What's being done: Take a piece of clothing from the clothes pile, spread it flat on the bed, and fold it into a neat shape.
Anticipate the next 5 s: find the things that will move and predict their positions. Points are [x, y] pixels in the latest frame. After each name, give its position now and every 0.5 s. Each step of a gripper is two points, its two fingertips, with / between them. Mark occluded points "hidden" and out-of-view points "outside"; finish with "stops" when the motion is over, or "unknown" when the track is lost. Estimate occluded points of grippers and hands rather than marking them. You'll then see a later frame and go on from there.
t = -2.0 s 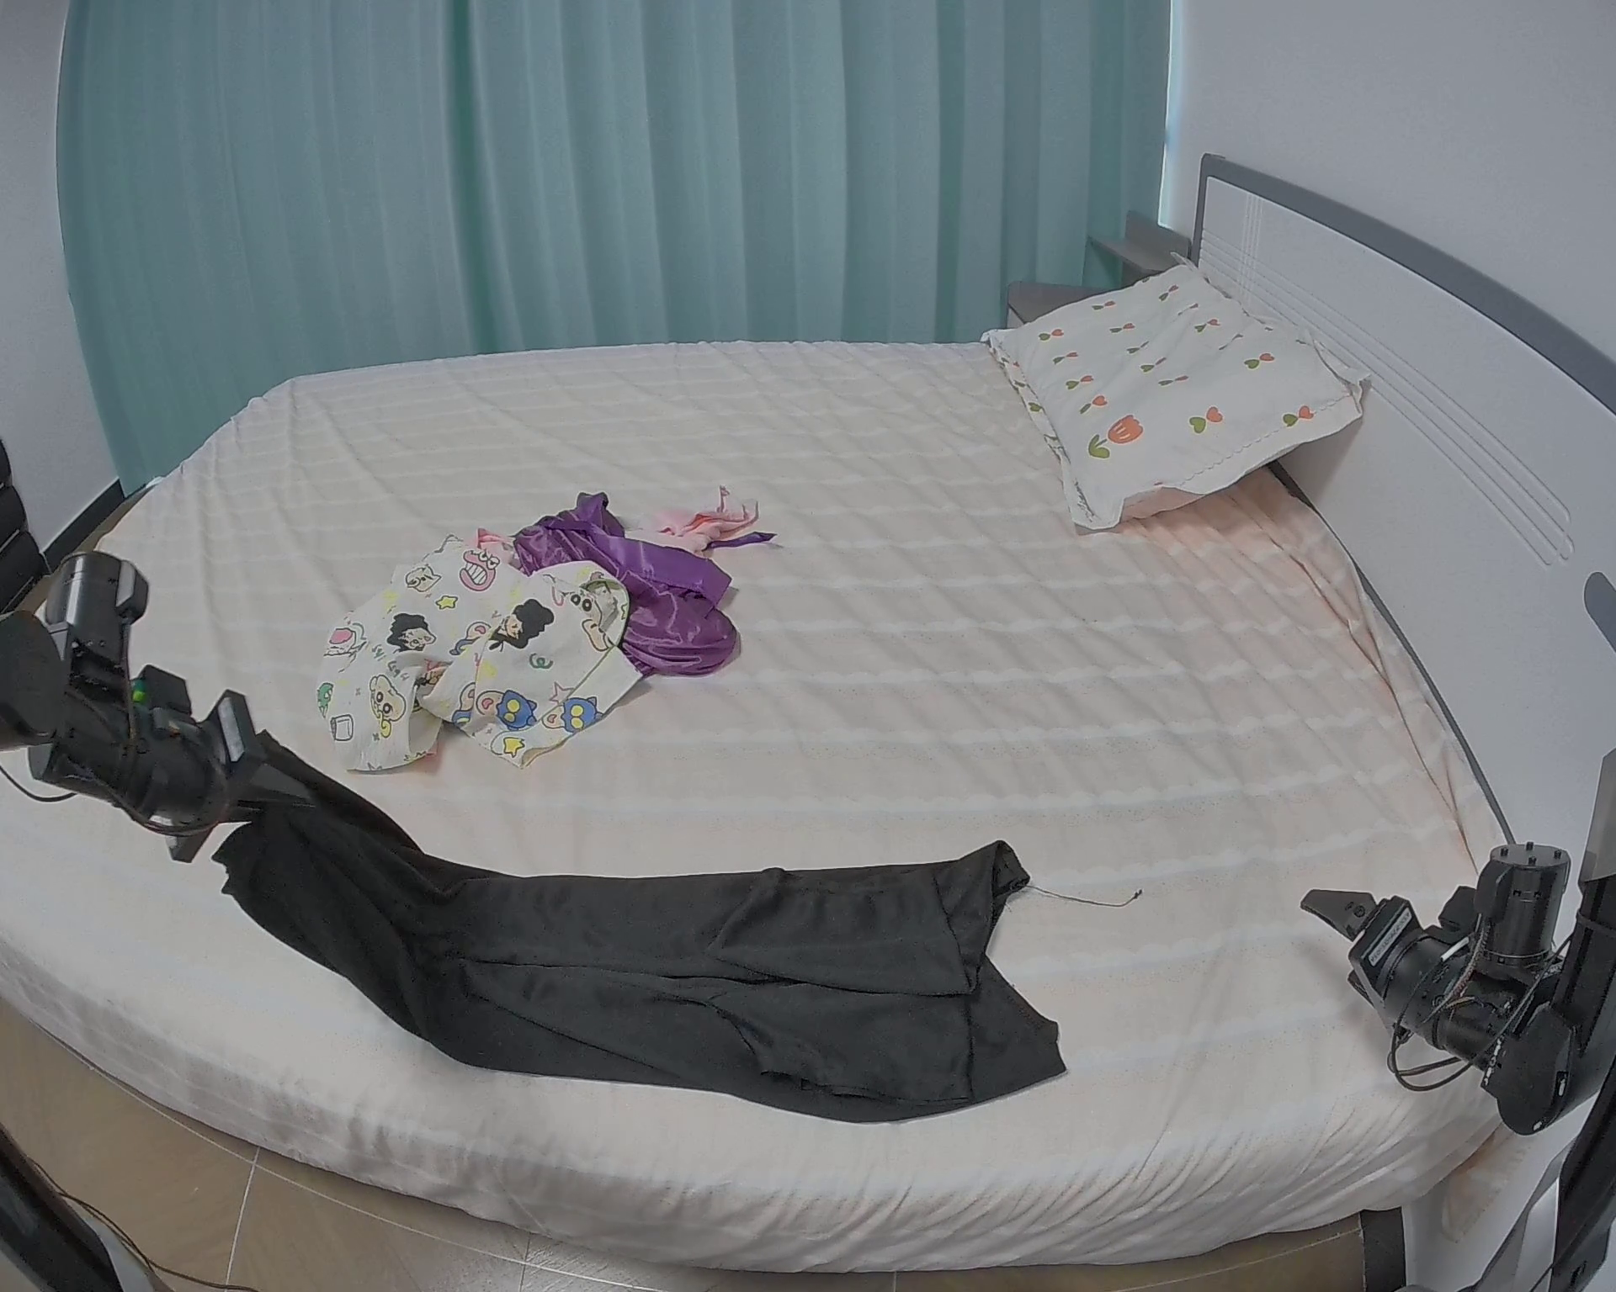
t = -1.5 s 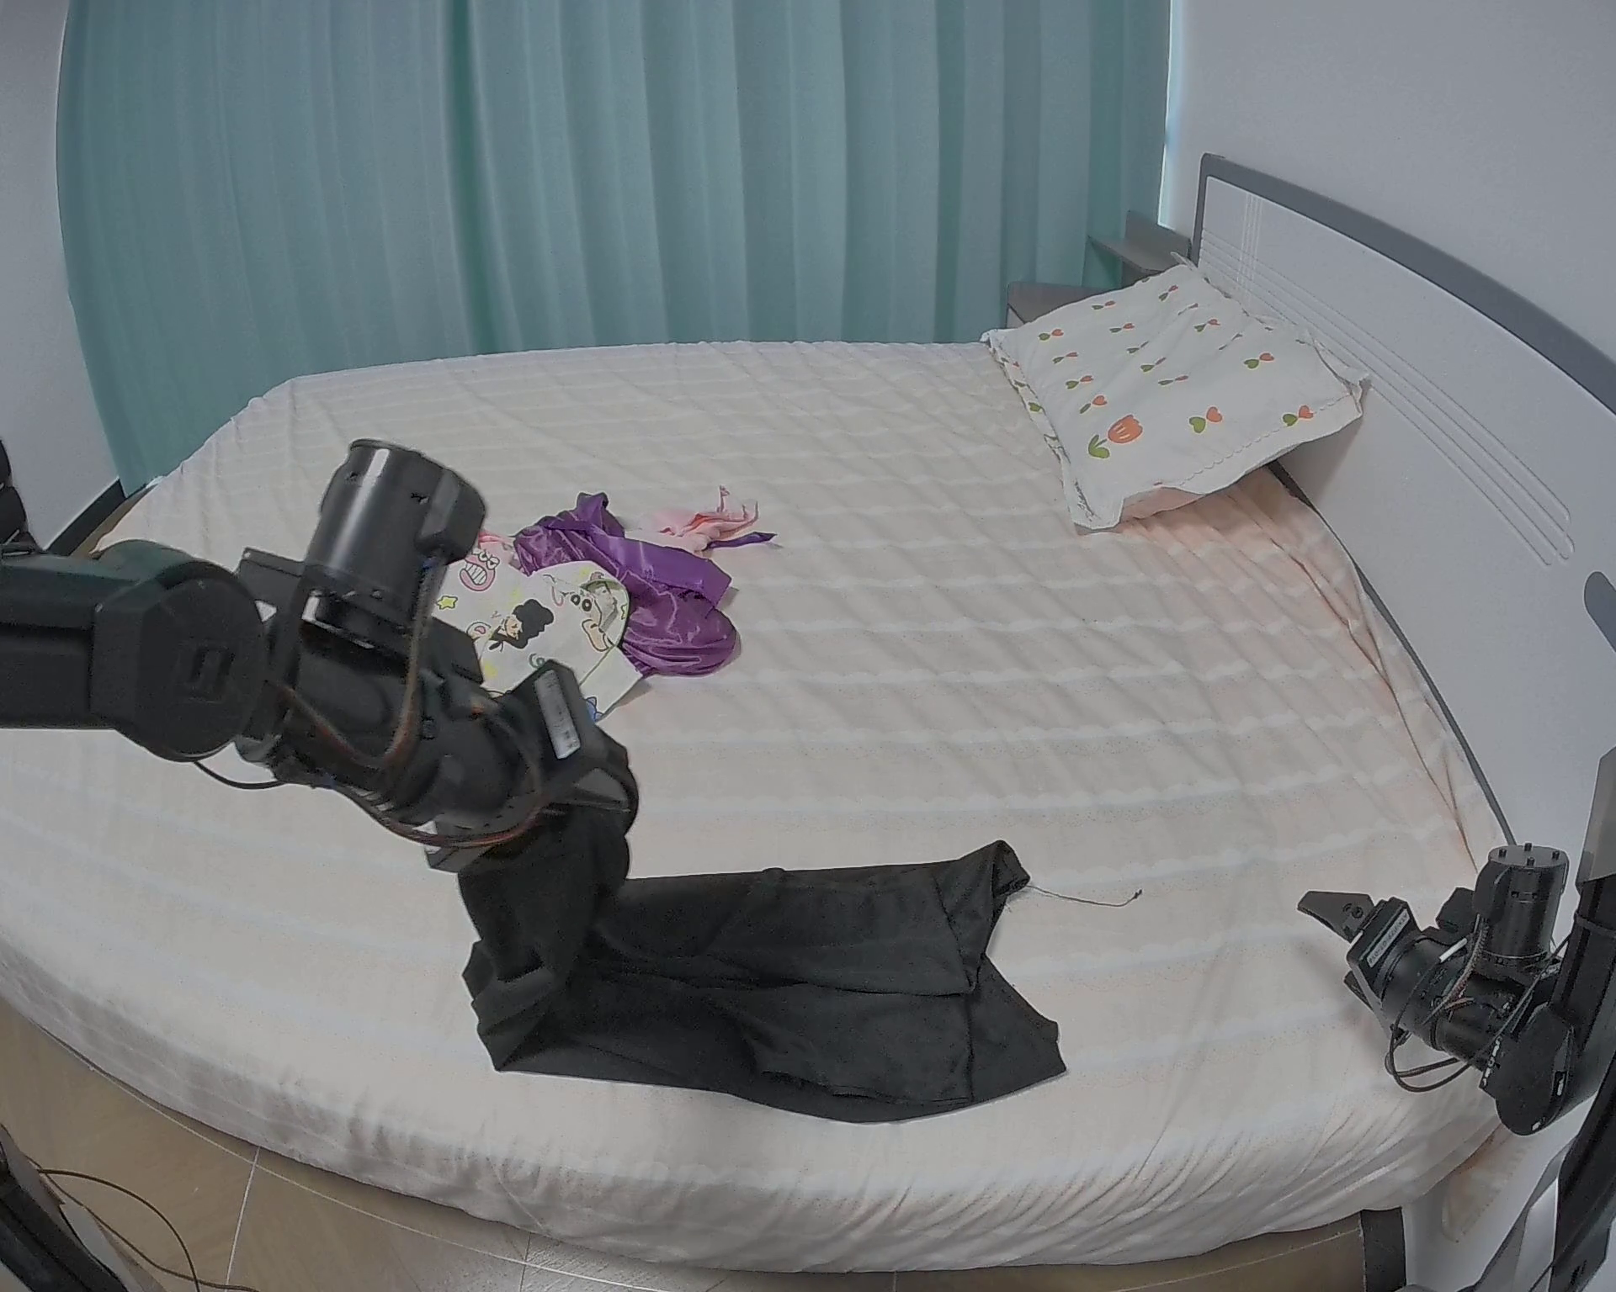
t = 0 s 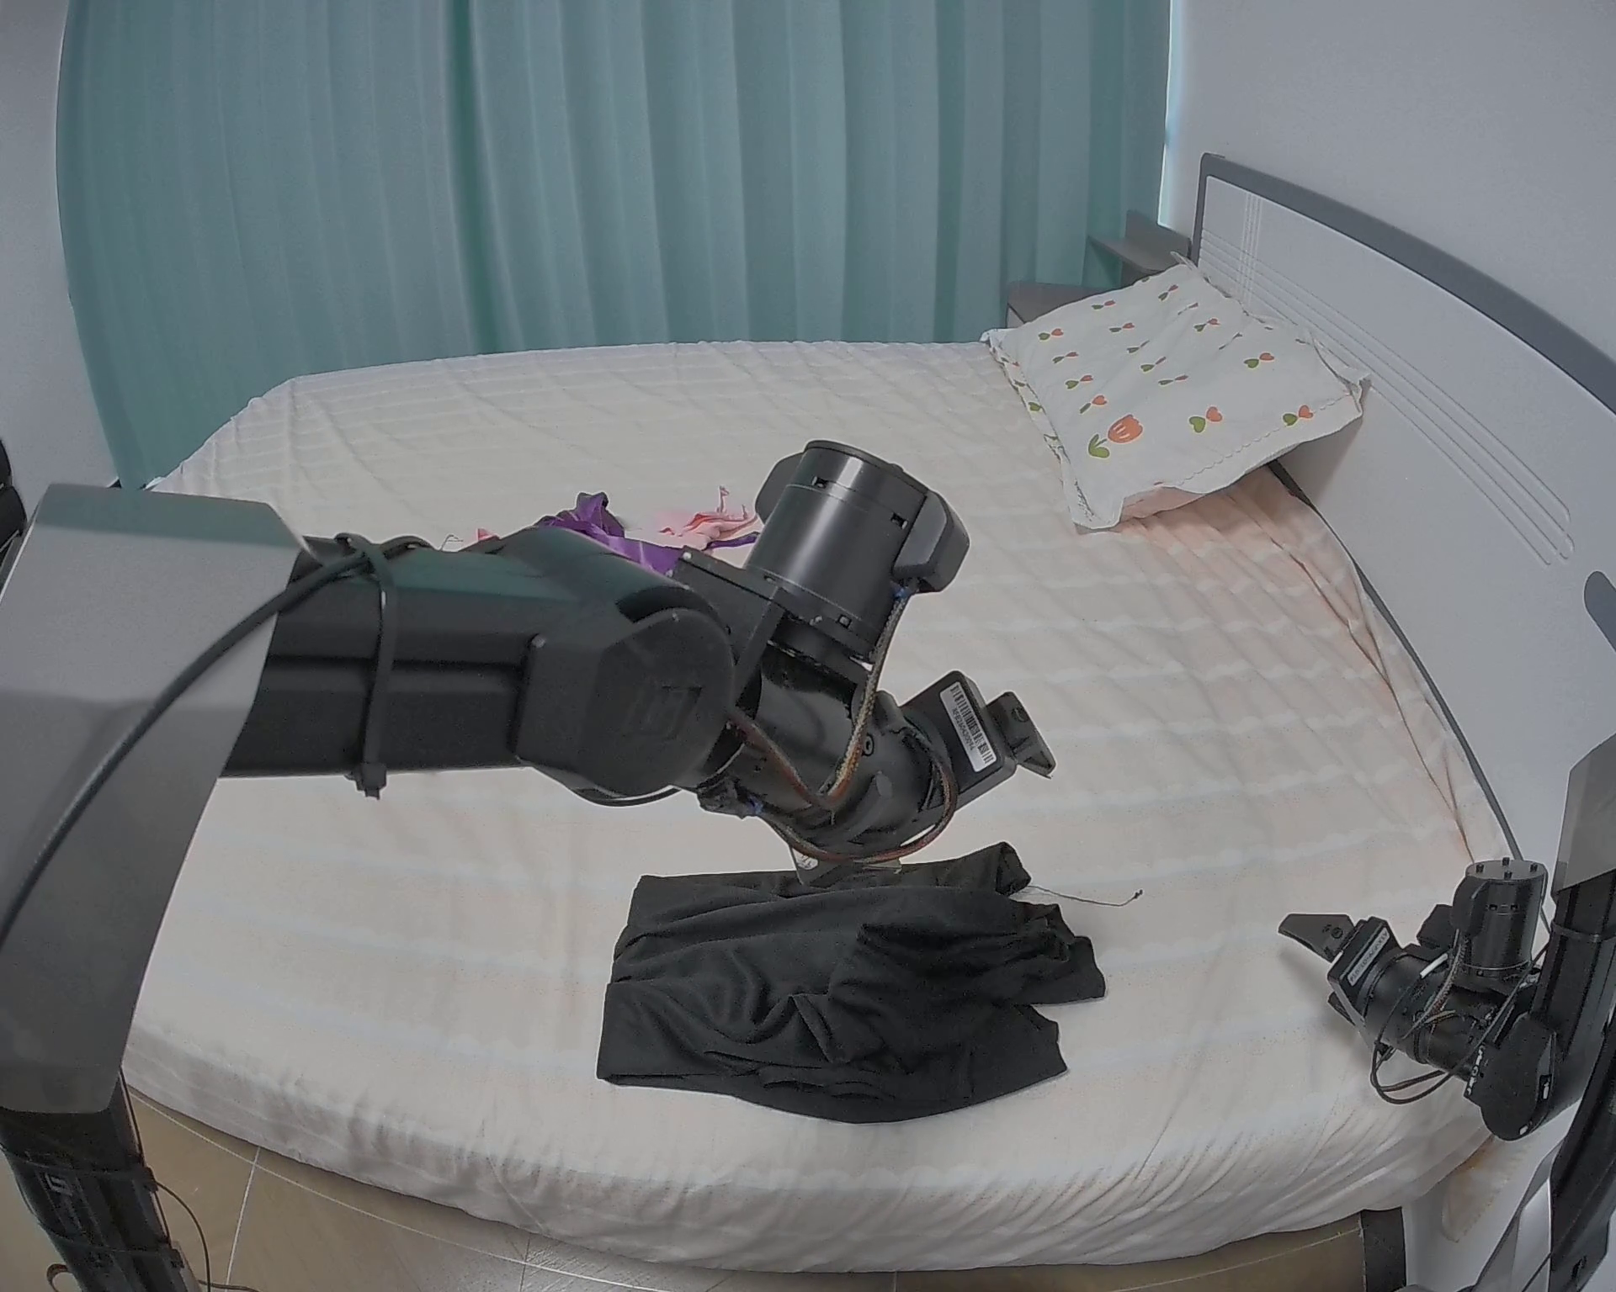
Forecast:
black trousers: [846, 984] [844, 973] [842, 954] [841, 944] [874, 944] [935, 946] [999, 948] [1063, 951] stops
robot's left gripper: [898, 856]/[1045, 767] [771, 902]/[900, 806] [585, 985]/[691, 885] [559, 998]/[655, 896] [541, 997]/[629, 892] [527, 987]/[606, 874] [532, 997]/[610, 884] [530, 1003]/[607, 890] [528, 1004]/[605, 890] [531, 1013]/[609, 901] [533, 1019]/[611, 909]
robot's right gripper: [1289, 922]/[1335, 994] [1290, 922]/[1335, 994] [1276, 913]/[1327, 978] [1206, 871]/[1271, 923] [1185, 861]/[1255, 910] [1093, 892]/[1181, 930] [1021, 900]/[1132, 921] [1055, 887]/[1173, 893] [1172, 895]/[1179, 895] [1266, 993]/[1272, 994] [1253, 973]/[1339, 1007]

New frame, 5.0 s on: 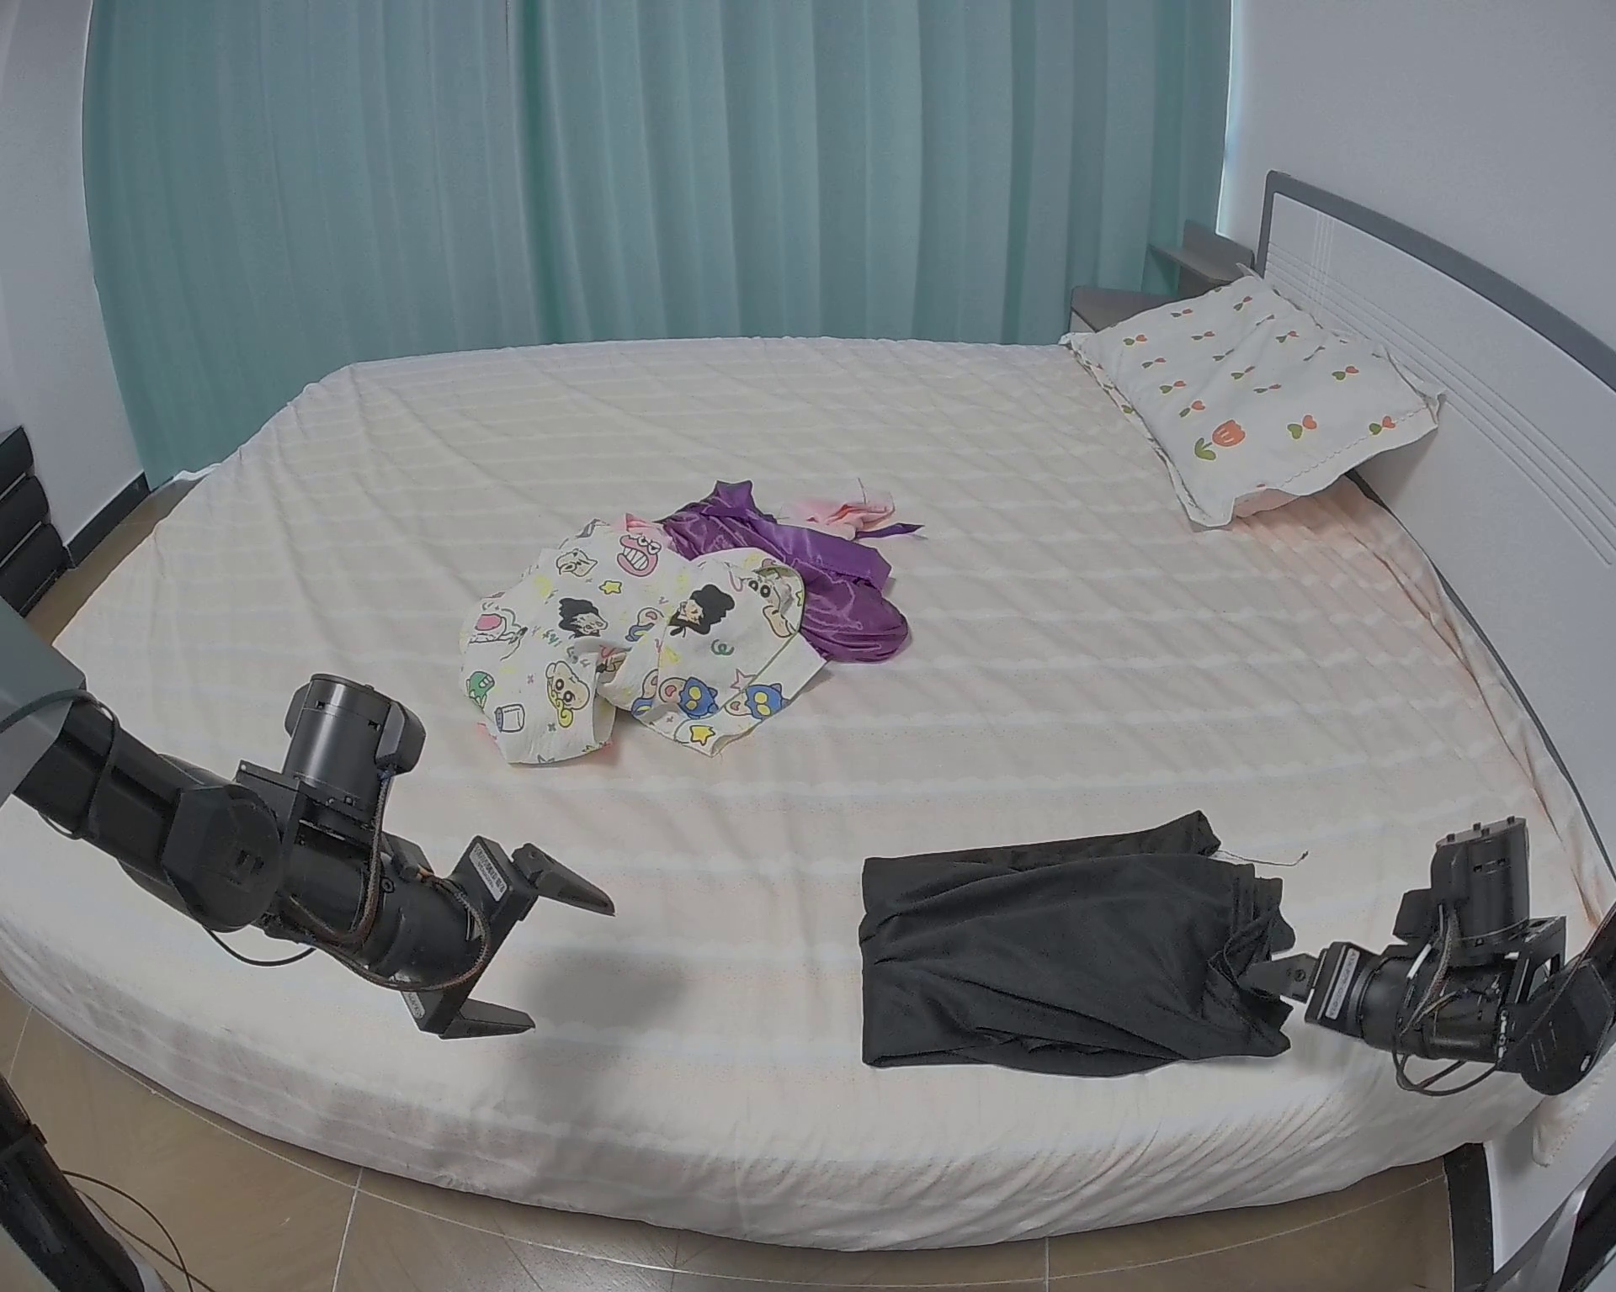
robot's left gripper: [533, 1019]/[611, 909] [538, 1026]/[616, 917] [556, 1043]/[631, 937] [555, 1048]/[631, 943] [555, 1050]/[631, 944] [555, 1051]/[631, 945] [557, 1051]/[633, 946] [561, 1056]/[639, 953] stops
robot's right gripper: [1253, 973]/[1339, 1007] [1238, 833]/[1302, 903] [1206, 824]/[1266, 893] [1238, 867]/[1241, 871] [1258, 791]/[1260, 795] [1255, 785]/[1274, 828] [1248, 864]/[1295, 924] [1244, 968]/[1289, 1003] [1290, 1016]/[1294, 1018] [1280, 954]/[1334, 989] [1303, 890]/[1344, 948]

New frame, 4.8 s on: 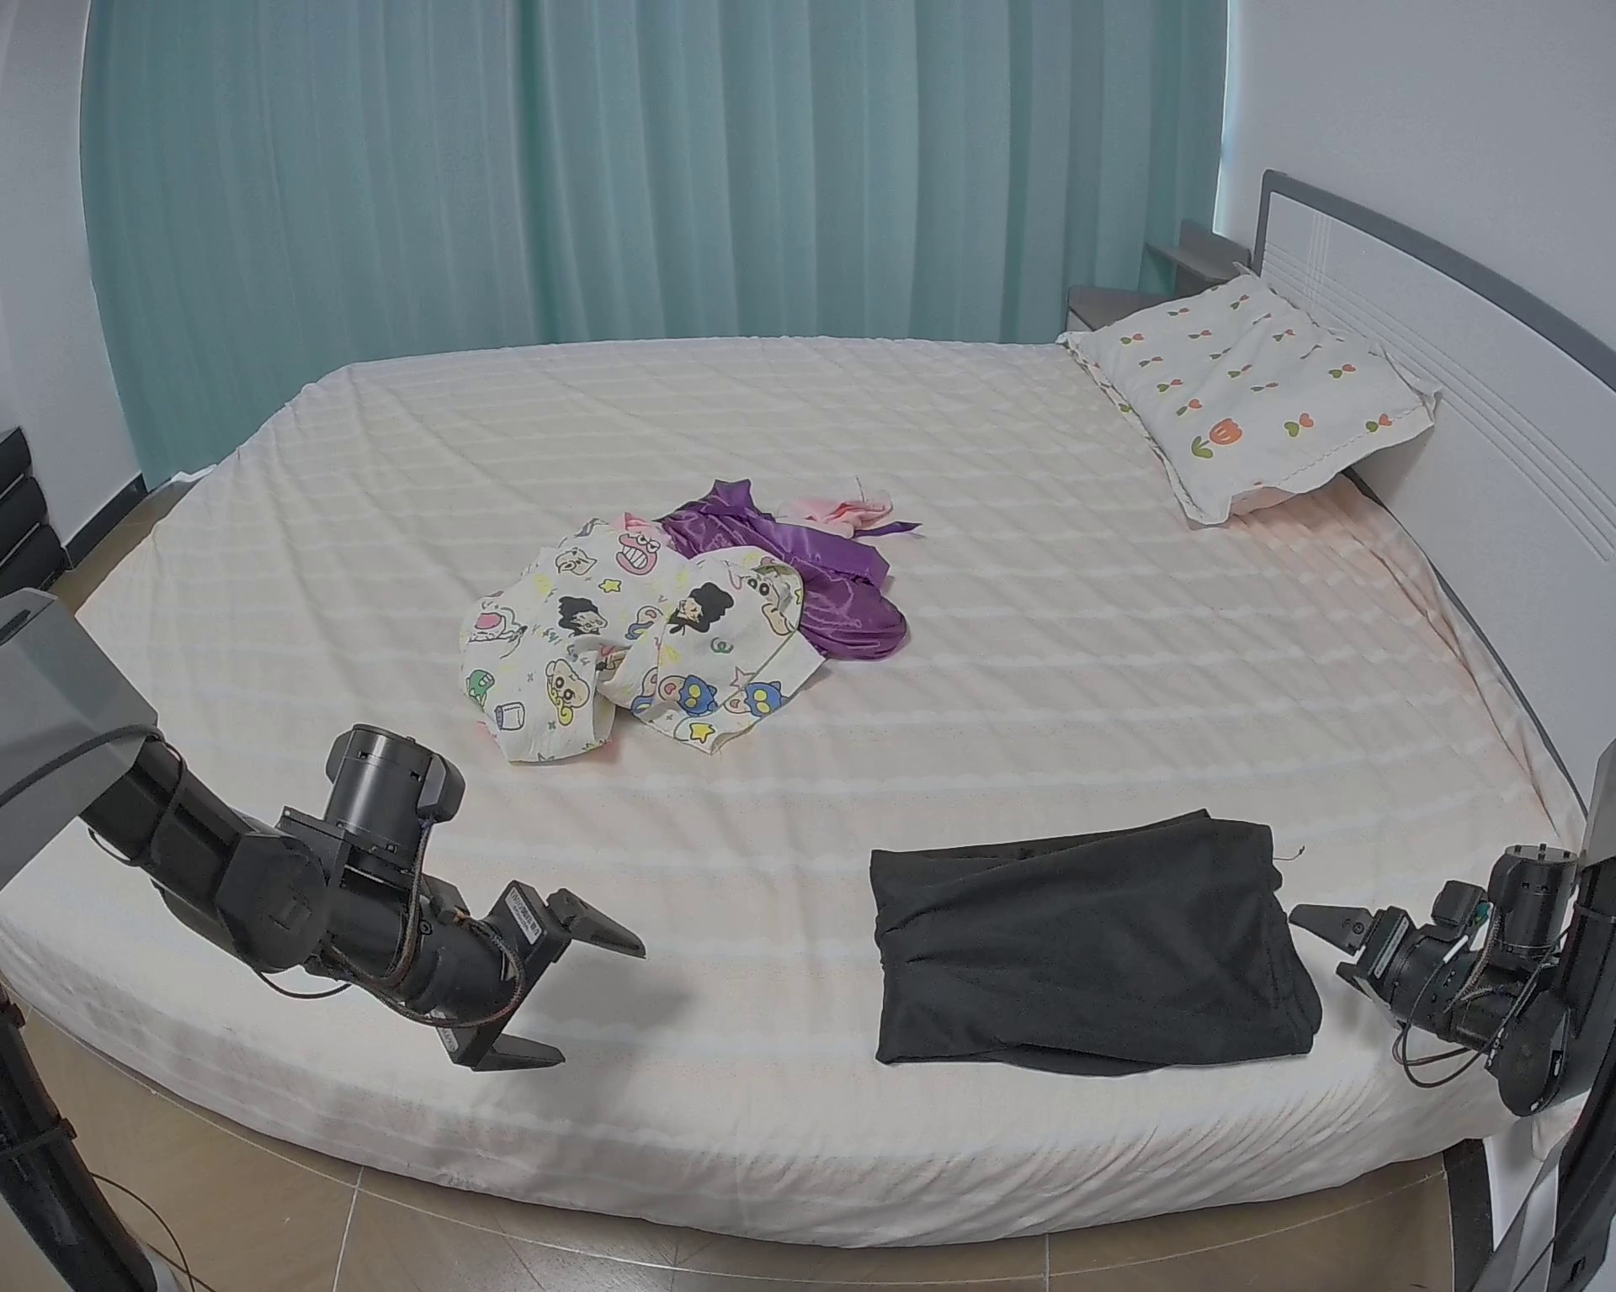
black trousers: [1091, 951] [1002, 959] [952, 970] [901, 980] [871, 987] [866, 983] [861, 979] [861, 979] [865, 981] stops
robot's left gripper: [565, 1054]/[644, 952] [570, 1042]/[648, 937] [601, 954]/[686, 851] [613, 913]/[710, 840] [644, 891]/[722, 829] [665, 859]/[671, 855] [654, 842]/[660, 838] [652, 844]/[657, 839] [648, 844]/[652, 839] [631, 862]/[670, 821] [599, 936]/[680, 853]
robot's right gripper: [1299, 912]/[1343, 966] [1290, 876]/[1329, 936] [1263, 894]/[1305, 952] [1249, 915]/[1293, 971] [1243, 921]/[1288, 976] [1206, 942]/[1260, 991] [1129, 1017]/[1195, 1050] [1035, 1045]/[1108, 1065] [1078, 1082]/[1084, 1083] [1072, 1080]/[1097, 1086] [1111, 942]/[1175, 979]

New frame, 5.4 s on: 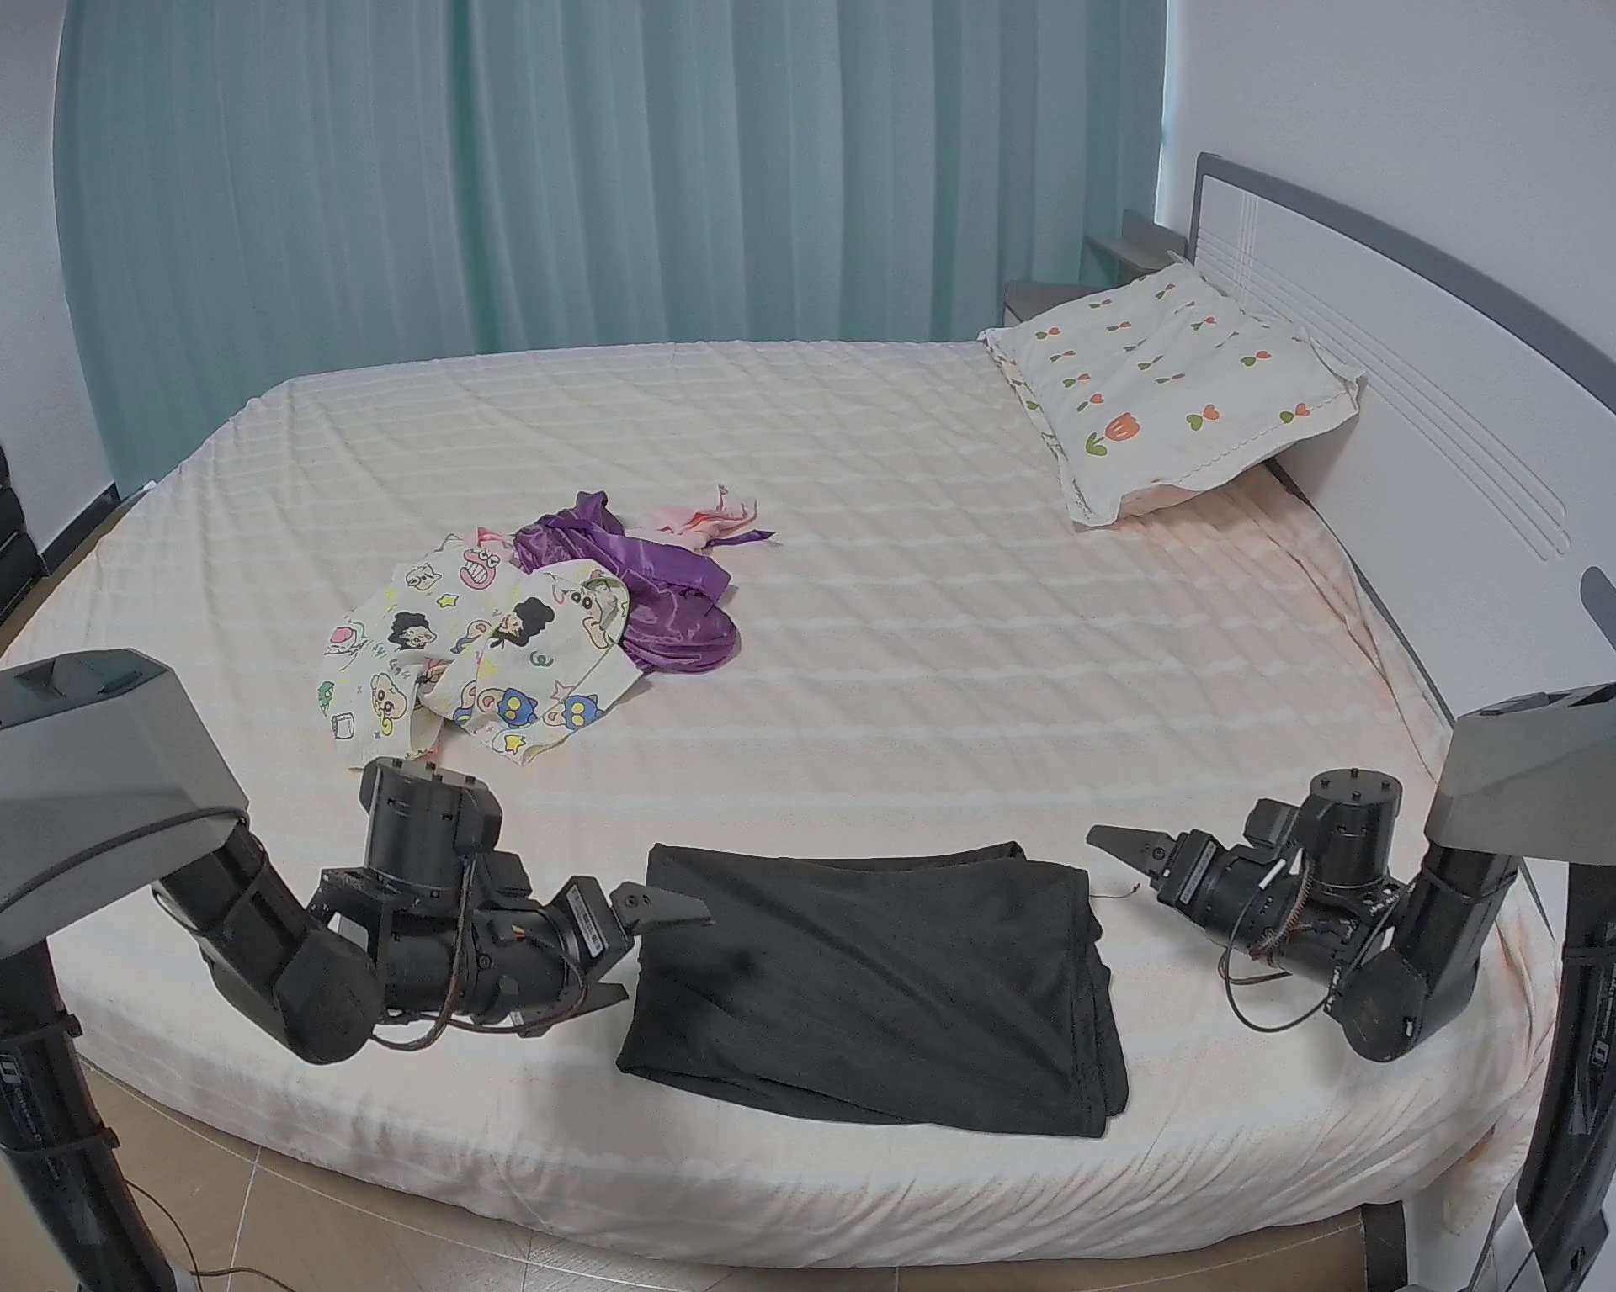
robot's left gripper: [625, 988]/[706, 912] [642, 1052]/[731, 989] [626, 1087]/[717, 1027] [619, 1085]/[713, 1033] [607, 1070]/[697, 1015] [649, 1065]/[668, 1056] [653, 1072]/[658, 1069] [652, 1072]/[658, 1070] [635, 1081]/[677, 1061] [607, 1052]/[693, 988] [620, 979]/[704, 911]
robot's right gripper: [1096, 834]/[1155, 880] [1066, 823]/[1126, 869] [1044, 833]/[1106, 876] [1031, 839]/[1095, 880] [1033, 841]/[1096, 882] [1029, 835]/[1092, 876] [1050, 863]/[1057, 867] [1079, 830]/[1083, 833] [1072, 829]/[1088, 840] [1104, 803]/[1161, 850] [1106, 819]/[1164, 864]

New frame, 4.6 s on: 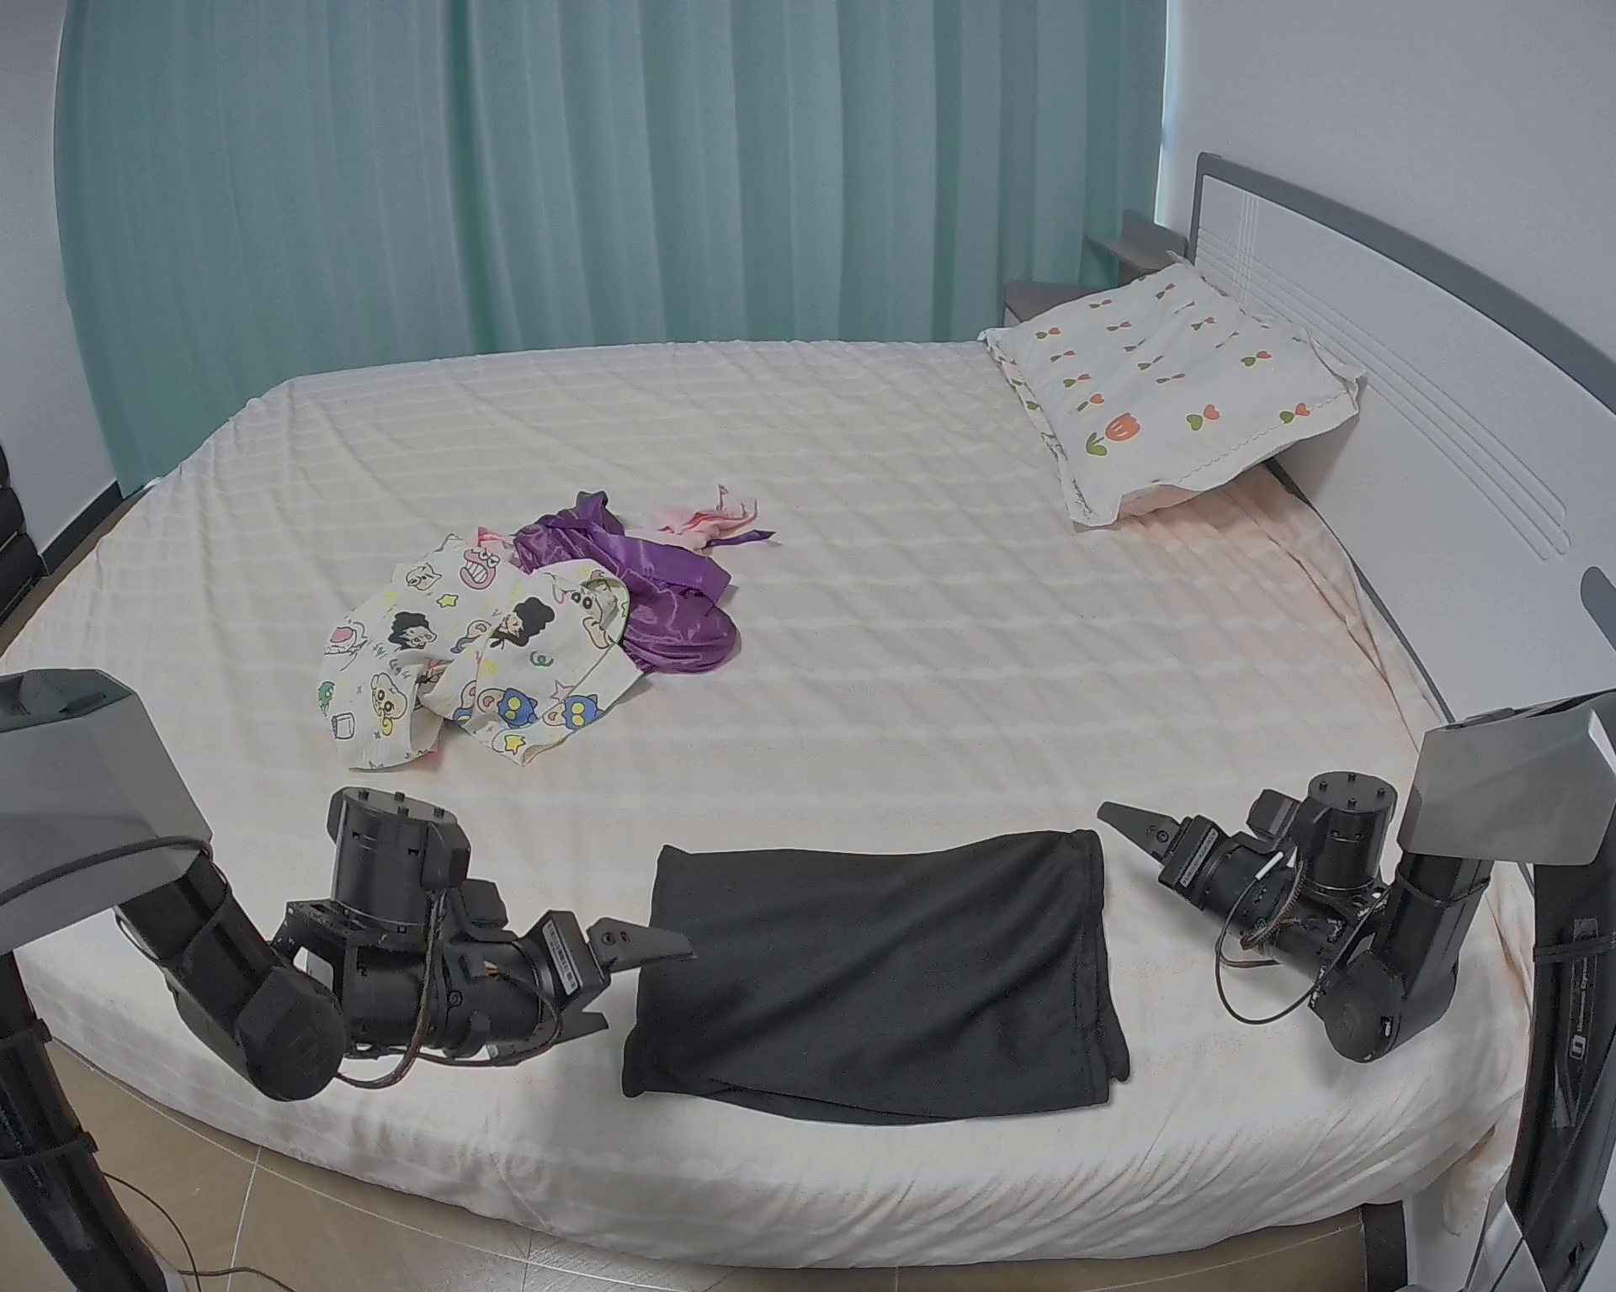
black trousers: [879, 977] [879, 977] [879, 977] [876, 978] [872, 981] [858, 985] [839, 989] [829, 989] stops
robot's left gripper: [606, 1022]/[689, 954] [630, 977]/[715, 910] [673, 976]/[762, 920] [706, 963]/[714, 958] [691, 960]/[699, 955] [670, 961]/[678, 955] [651, 950]/[659, 945] [645, 947]/[653, 942] [641, 947]/[649, 942] [640, 959]/[648, 954] [593, 982]/[678, 928]
robot's right gripper: [1107, 807]/[1164, 853] [1106, 819]/[1163, 865] [1104, 821]/[1159, 871] [1102, 828]/[1157, 877] [1100, 827]/[1156, 876] [1101, 826]/[1157, 875] [1103, 826]/[1158, 875] [1103, 826]/[1158, 875] [1104, 826]/[1159, 875] [1104, 825]/[1159, 875] [1066, 849]/[1125, 894]

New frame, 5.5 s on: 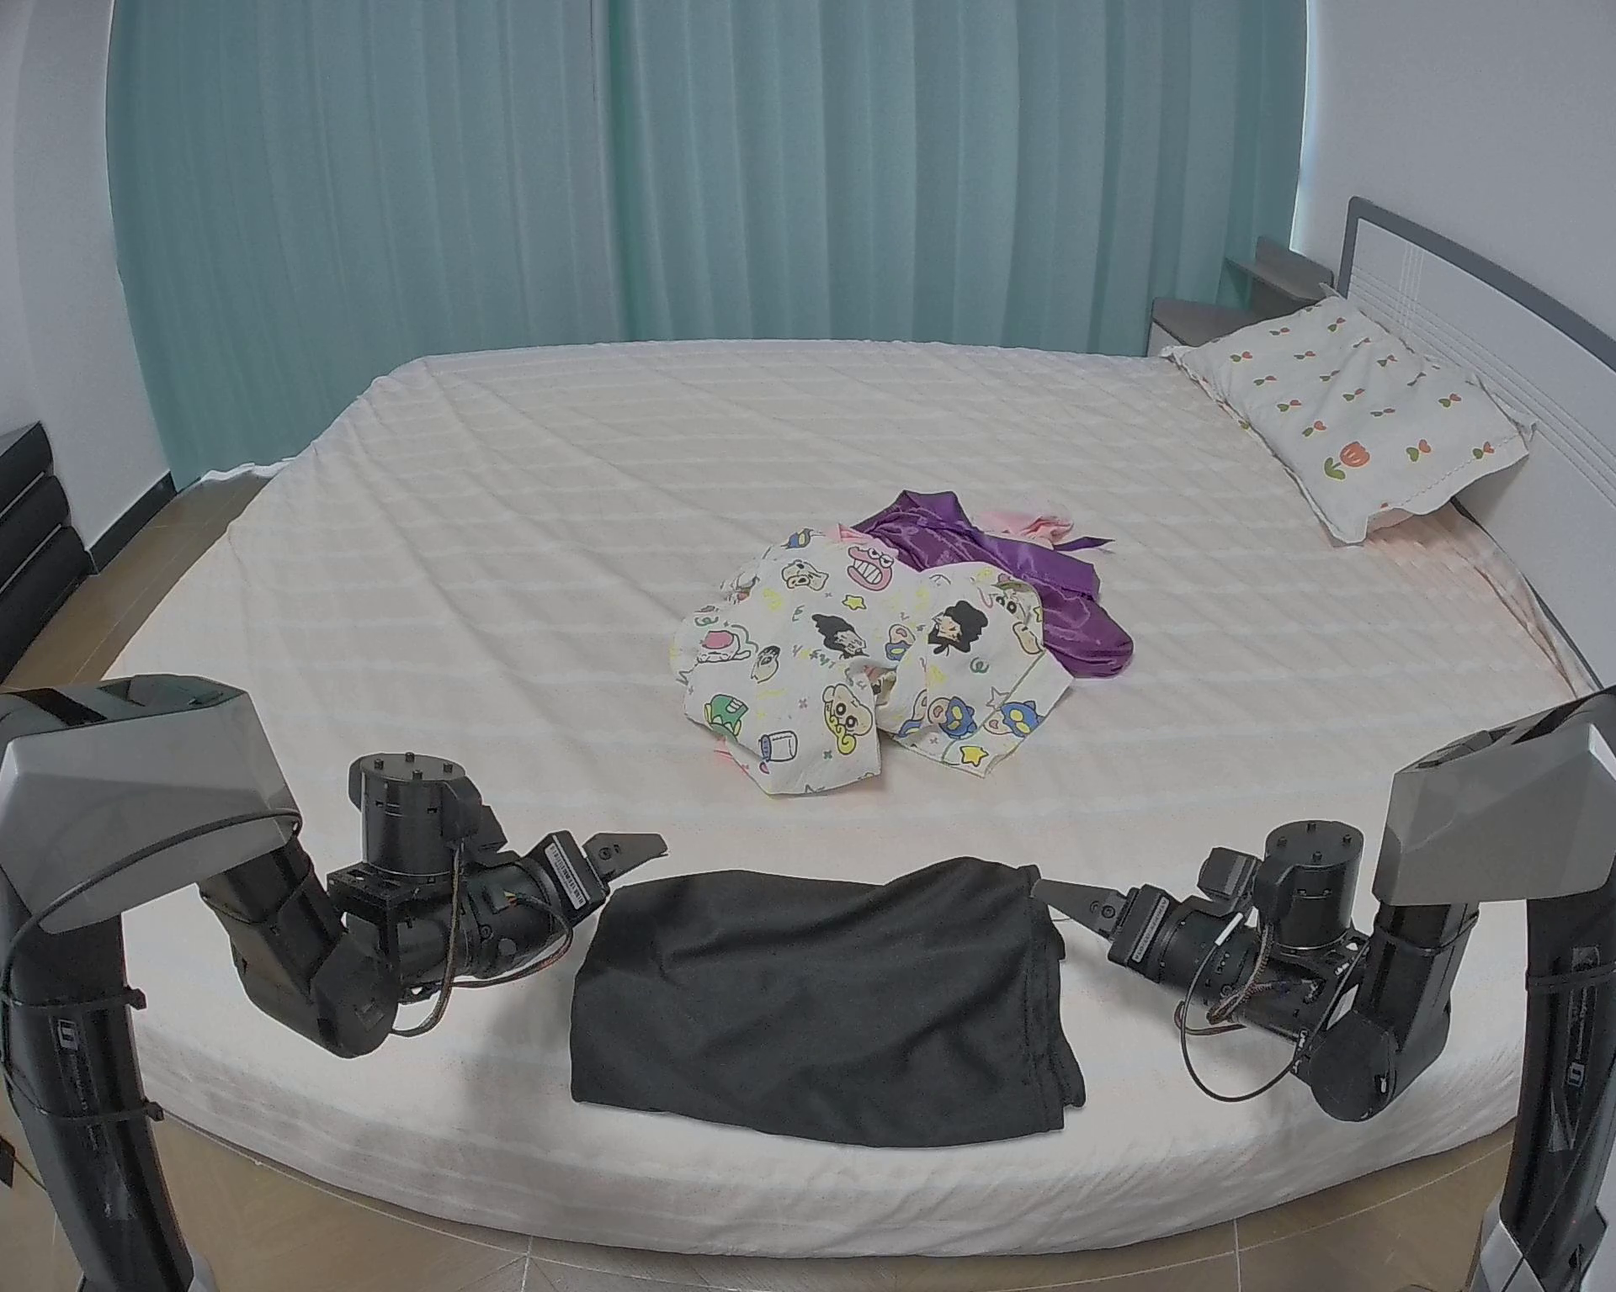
robot's left gripper: [584, 906]/[661, 846] [630, 887]/[635, 883] [616, 872]/[620, 868] [614, 874]/[618, 870] [606, 885]/[631, 859] [559, 881]/[631, 806] [621, 925]/[709, 851] [631, 973]/[722, 906] stops
robot's right gripper: [1041, 884]/[1106, 924] [1030, 902]/[1098, 939] [987, 1027]/[1066, 1048] [1032, 1089]/[1038, 1089] [1034, 1108]/[1067, 1108] [1038, 1038]/[1119, 1050] [1045, 974]/[1121, 995] [1001, 868]/[1073, 899] [1013, 871]/[1036, 884] [1034, 866]/[1038, 869] [1020, 826]/[1080, 873]

